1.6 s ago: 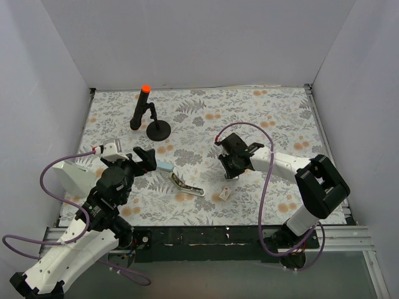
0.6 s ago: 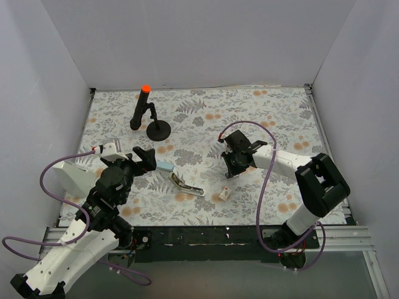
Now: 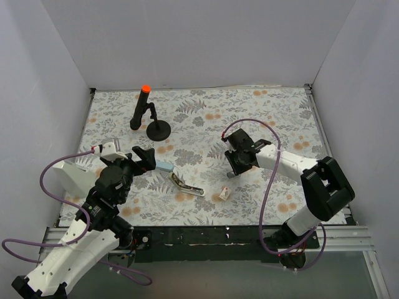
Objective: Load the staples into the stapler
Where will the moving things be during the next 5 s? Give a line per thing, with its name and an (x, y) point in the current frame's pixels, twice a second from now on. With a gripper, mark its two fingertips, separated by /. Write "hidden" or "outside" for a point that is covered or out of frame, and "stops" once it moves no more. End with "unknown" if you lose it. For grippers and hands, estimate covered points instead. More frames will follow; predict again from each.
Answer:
robot's right gripper: (235, 173)/(239, 171) (230, 172)/(234, 170) (229, 174)/(233, 172) (230, 173)/(231, 173) (231, 171)/(232, 171) (226, 167)/(227, 166) (199, 176)/(200, 174) (194, 183)/(194, 181) (193, 186)/(193, 184) stops

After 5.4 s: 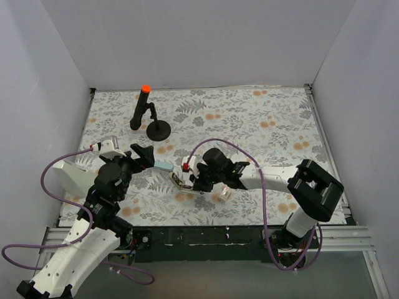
robot's left gripper: (130, 151)/(151, 145) (130, 151)/(151, 145) (130, 151)/(151, 145) (130, 151)/(151, 145) (131, 151)/(152, 145) (131, 151)/(152, 145) (140, 153)/(161, 150) (157, 162)/(177, 161) (165, 168)/(182, 167) (170, 172)/(186, 172) (173, 174)/(184, 174)
robot's right gripper: (193, 188)/(193, 187) (195, 187)/(195, 186) (196, 189)/(197, 184) (196, 188)/(198, 181) (192, 186)/(195, 179) (192, 187)/(195, 180) (197, 182)/(201, 173) (206, 190)/(209, 180) (203, 192)/(206, 183) (203, 195)/(205, 188) (203, 194)/(204, 188)

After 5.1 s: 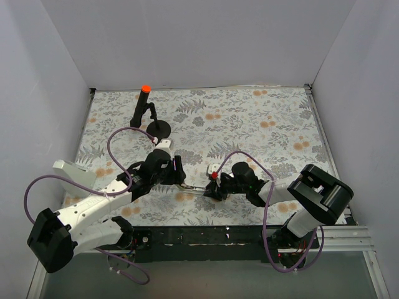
robot's left gripper: (173, 174)/(185, 175) (176, 176)/(184, 177) (181, 177)/(186, 178) (187, 178)/(193, 179) (198, 183)/(207, 185) (194, 180)/(207, 180) (163, 167)/(180, 164) (143, 160)/(165, 158) (126, 158)/(147, 153) stops
robot's right gripper: (203, 194)/(204, 188) (203, 193)/(204, 188) (202, 192)/(203, 189) (202, 192)/(203, 189) (202, 194)/(202, 191) (201, 195)/(202, 191) (205, 194)/(207, 186) (205, 183)/(209, 172) (203, 193)/(206, 182) (203, 196)/(205, 187) (204, 196)/(205, 190)

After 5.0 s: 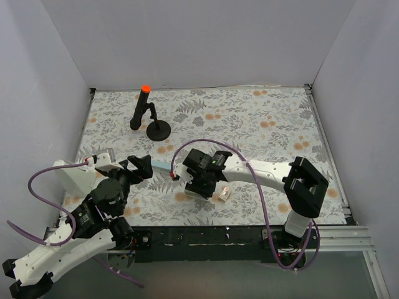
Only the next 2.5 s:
olive-beige stapler: (197, 193) (197, 193) (195, 185) (191, 173) stops
robot's left gripper: (127, 159)/(149, 154) (127, 159)/(149, 154) (127, 160)/(149, 154) (125, 160)/(147, 154) (114, 163)/(133, 152) (103, 165)/(117, 153)
robot's right gripper: (204, 196)/(205, 190) (204, 198)/(206, 192) (200, 186)/(202, 181) (193, 173)/(200, 161) (258, 142)/(279, 139) (287, 144)/(311, 148)

